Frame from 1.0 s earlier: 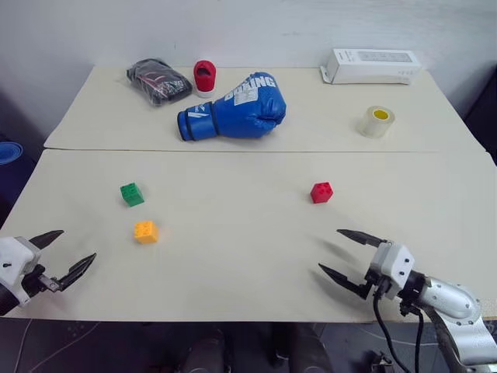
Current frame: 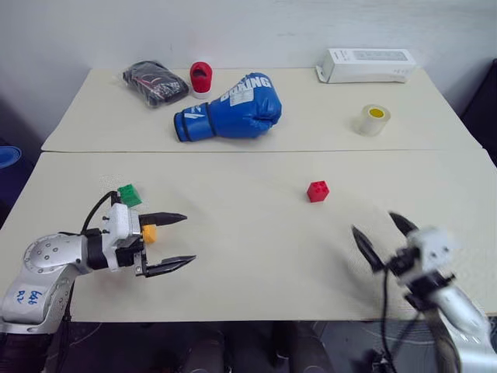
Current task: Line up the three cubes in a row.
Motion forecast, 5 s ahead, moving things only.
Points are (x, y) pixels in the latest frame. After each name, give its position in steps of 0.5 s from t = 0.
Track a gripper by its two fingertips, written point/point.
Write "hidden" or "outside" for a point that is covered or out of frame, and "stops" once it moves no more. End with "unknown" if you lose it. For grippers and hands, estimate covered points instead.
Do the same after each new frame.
red toy brick: (318, 191) (324, 196) (327, 201) (318, 227) (304, 236) (297, 241) (302, 242) stops
green toy brick: (129, 196) (130, 195) (128, 196) (126, 197) (128, 196) (129, 196) (138, 192) (133, 194) (130, 195) (154, 194) (213, 210)
left gripper: (187, 218)/(196, 256) (188, 213)/(198, 252) (189, 211)/(198, 250) (190, 207)/(198, 247) (186, 214)/(194, 253) (147, 217)/(161, 250) (33, 249)/(66, 257) (108, 179)/(130, 199) (129, 185)/(144, 204) (153, 185)/(162, 201) (214, 200)/(219, 219)
right gripper: (389, 212)/(352, 226) (358, 191)/(332, 206) (337, 191)/(324, 208) (311, 215)/(311, 235) (296, 224)/(298, 246) (297, 221)/(298, 252) (332, 209)/(318, 245) (341, 201)/(320, 234) (356, 214)/(332, 248) (360, 216)/(338, 252) (360, 226)/(344, 268)

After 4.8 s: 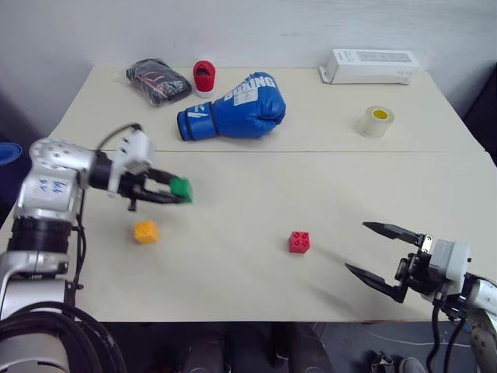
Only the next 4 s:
green toy brick: (181, 190) (261, 239) (261, 239) (261, 239) (260, 239) stops
orange toy brick: (146, 232) (153, 228) (153, 228) (153, 228) (152, 228) (151, 229) (166, 232) (188, 234) (202, 237)
left gripper: (182, 180)/(189, 200) (262, 231)/(266, 248) (262, 226)/(263, 255) (153, 227)/(165, 252) (106, 219)/(122, 245) (141, 213)/(149, 237) (165, 222)/(166, 241) (187, 220)/(187, 244) (191, 218)/(191, 245)
right gripper: (363, 223)/(345, 263) (357, 231)/(344, 276) (356, 232)/(342, 275) (329, 223)/(317, 268) (313, 219)/(302, 264) (319, 222)/(307, 267) (335, 228)/(321, 272) (340, 228)/(326, 270) (346, 228)/(332, 270)

